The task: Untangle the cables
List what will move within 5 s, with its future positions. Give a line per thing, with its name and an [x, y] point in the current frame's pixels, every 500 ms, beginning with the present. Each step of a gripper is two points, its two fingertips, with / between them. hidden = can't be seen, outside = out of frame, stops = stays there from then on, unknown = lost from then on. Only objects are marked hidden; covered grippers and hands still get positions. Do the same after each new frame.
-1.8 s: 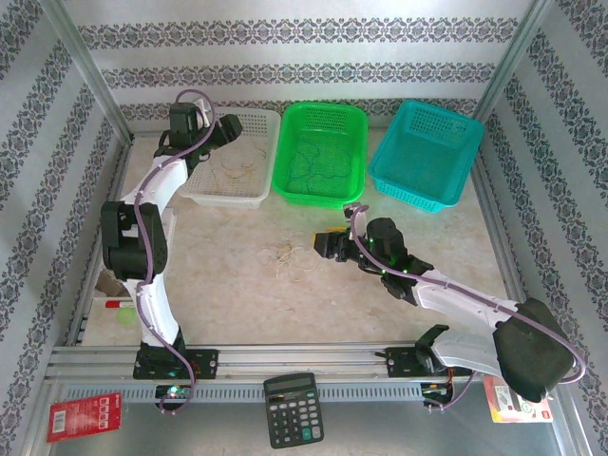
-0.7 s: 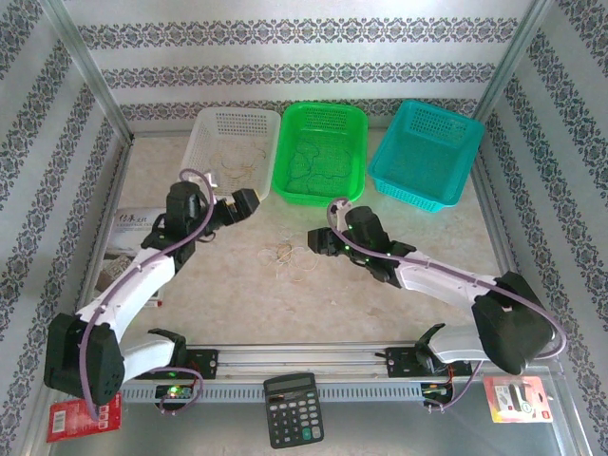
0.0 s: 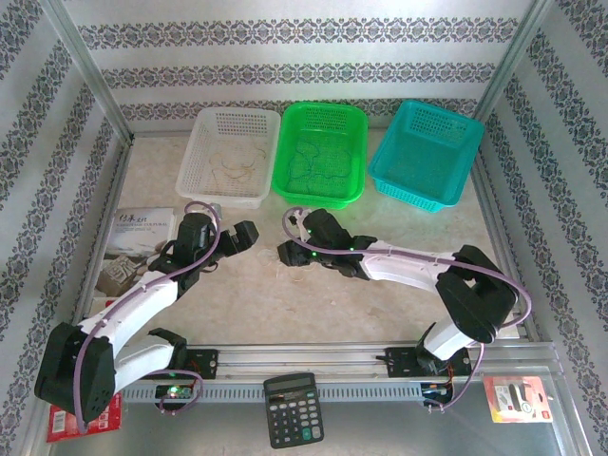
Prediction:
long white cable: [295, 258] [295, 258] [296, 260] [298, 259] [300, 258] [300, 257] [300, 256] [300, 256] [300, 252] [299, 247] [298, 246]
robot's left gripper: [229, 239]/[255, 229] [229, 240]/[254, 229] [230, 238]/[255, 227] [230, 238]/[255, 227] [230, 237]/[254, 226] [230, 237]/[255, 226] [233, 237]/[257, 226] [236, 234]/[260, 224] [252, 230]/[272, 219] [269, 227]/[282, 220] [279, 222]/[287, 218]
robot's right gripper: [281, 250]/[296, 244] [286, 253]/[292, 251] [303, 266]/[311, 263] [290, 236]/[304, 231] [298, 233]/[311, 230] [316, 242]/[332, 239] [322, 242]/[325, 241] [323, 238]/[323, 238] [313, 233]/[313, 233] [305, 233]/[306, 233] [303, 234]/[303, 234]

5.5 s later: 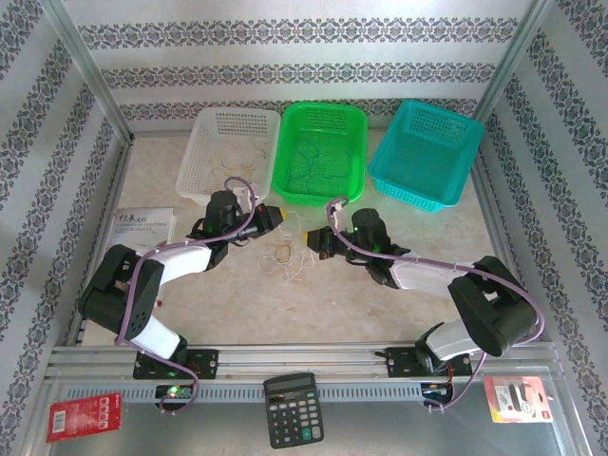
long white cable: [298, 244] [299, 234] [297, 231] [296, 230] [296, 230] [299, 226] [299, 220] [297, 216] [297, 204] [298, 184] [315, 165]
thin white cable: [273, 259] [274, 261] [274, 261] [274, 261] [274, 261] [274, 261] [277, 261] [283, 260] [285, 258] stops
robot's left gripper: [286, 214]/[286, 214] [290, 206]/[290, 206] [286, 201]/[286, 201] [286, 200]/[286, 200] [286, 200]/[286, 200] [281, 205]/[290, 194] [268, 222]/[286, 214] [264, 234]/[288, 233] [279, 231]/[303, 233] [282, 244]/[298, 245] [281, 249]/[296, 250]
robot's right gripper: [304, 235]/[304, 235] [314, 223]/[322, 221] [296, 225]/[309, 222] [286, 220]/[298, 218] [289, 215]/[290, 215] [296, 196]/[297, 196] [300, 179]/[300, 179] [295, 166]/[295, 166] [291, 158]/[291, 158] [301, 108]/[301, 108] [357, 30]/[357, 29]

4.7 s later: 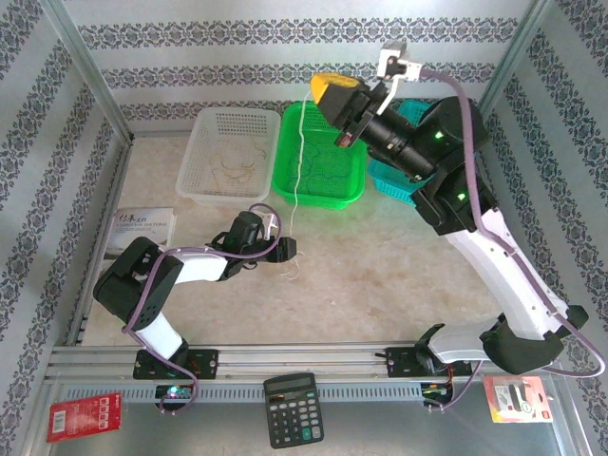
long white cable: [298, 176] [327, 157] [355, 139] [364, 133] [386, 132] [365, 145] [335, 157] [326, 158] [322, 164] [319, 177] [316, 189]
robot's left gripper: [283, 246]/[296, 247] [281, 249]/[298, 250] [280, 249]/[299, 250] [279, 248]/[301, 250] [279, 216]/[303, 222] [291, 194]/[313, 203] [307, 201]/[326, 213] [320, 189]/[337, 204] [336, 195]/[341, 199] [333, 178]/[333, 178] [334, 151]/[335, 151]
robot's right gripper: [314, 80]/[314, 80] [389, 5]/[390, 5] outside outside outside [409, 10]/[409, 10] [363, 40]/[363, 40] [340, 59]/[340, 59] [343, 62]/[343, 61] [384, 134]/[384, 133] [348, 203]/[348, 203]

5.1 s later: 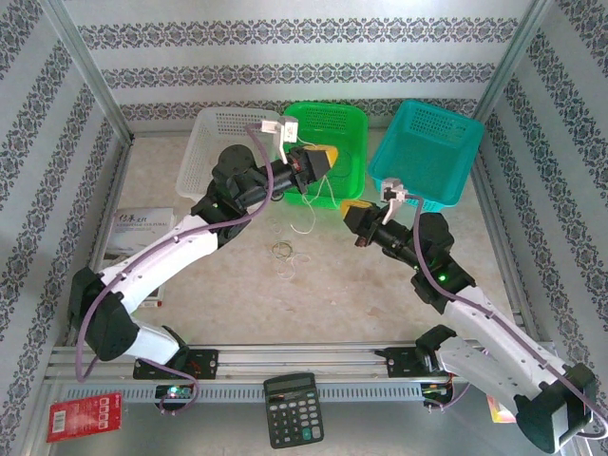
long white cable: [315, 192] [314, 194] [312, 196] [333, 182] [386, 144] [407, 142] [409, 161] [411, 173] stops
robot's left gripper: [336, 151]/[336, 151] [339, 153]/[339, 154] [343, 151]/[343, 151] [337, 153]/[351, 159] [327, 168]/[345, 175] [319, 174]/[339, 181] [316, 184]/[337, 190] [310, 190]/[332, 196] [290, 202]/[315, 207] [248, 222]/[274, 215] [251, 229]/[277, 222]
robot's right gripper: [342, 204]/[342, 204] [326, 196]/[328, 194] [317, 188]/[323, 184] [349, 161]/[349, 161] [402, 116]/[403, 116] [428, 104]/[428, 104] [436, 130]/[442, 133] [427, 130]/[443, 140] [367, 138]/[383, 144] [307, 215]/[322, 214] [299, 256]/[316, 253]

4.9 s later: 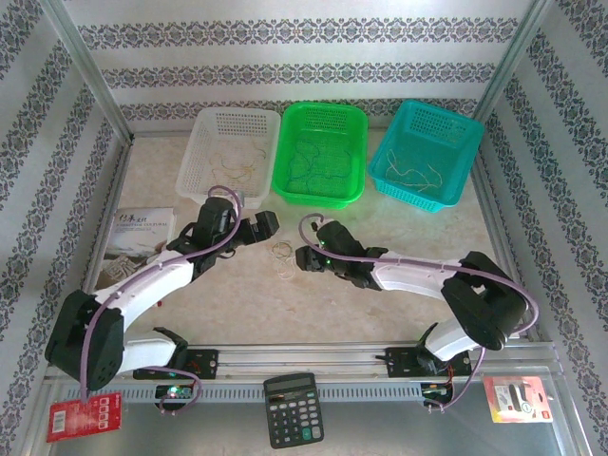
thin white cable: [282, 253] [282, 251] [287, 249] [287, 248] [288, 247] [288, 247] [288, 246] [295, 236] [308, 221] stops
looped white cable: [291, 265] [289, 263] [302, 273] [306, 274] [311, 276] [313, 276] [313, 276] [315, 276] [316, 276] stops
coiled yellow cable: [282, 250] [283, 247] [300, 257] [304, 259] [308, 260] [311, 261] [311, 261] [312, 260] [313, 258] stops
robot's left gripper: [249, 228]/[275, 221] [256, 229]/[282, 222] [256, 232]/[282, 227] [268, 230]/[287, 228] [269, 237]/[284, 236] [273, 237]/[285, 236] [283, 233]/[283, 233] [292, 214]/[292, 214] [300, 209]/[300, 209] [302, 205]/[302, 205] [304, 202]/[304, 202]
robot's right gripper: [300, 254]/[317, 251] [304, 261]/[305, 261] [324, 278]/[325, 278] [331, 278]/[331, 277] [335, 282]/[336, 282] [336, 281]/[336, 281] [336, 281]/[336, 281] [336, 281]/[336, 281] [332, 283]/[339, 282] [336, 246]/[349, 247] [321, 215]/[333, 216]

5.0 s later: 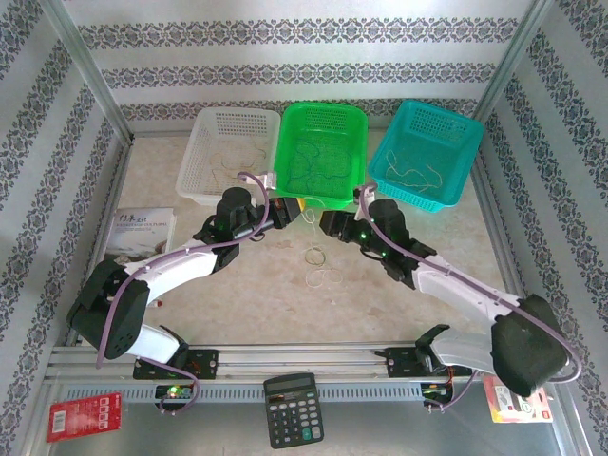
thin white cable: [312, 219] [314, 209] [316, 199] [319, 190] [320, 183] [322, 176] [339, 162] [379, 137] [372, 152] [405, 125] [402, 155]
robot's left gripper: [304, 202]/[304, 202] [304, 203]/[304, 203] [303, 204]/[309, 205] [290, 205]/[309, 212] [295, 213]/[314, 223] [312, 211]/[318, 214] [312, 223]/[312, 223] [308, 220]/[314, 223] [303, 217]/[315, 223] [291, 208]/[311, 217] [286, 207]/[308, 215]
robot's right gripper: [321, 215]/[334, 217] [321, 210]/[322, 210] [331, 186]/[332, 186] [329, 177]/[330, 177] [321, 177]/[321, 177] [316, 171]/[316, 171] [369, 114]/[370, 114] [399, 101]/[400, 101] [413, 90]/[413, 90] [425, 87]/[425, 88] [440, 112]/[440, 112]

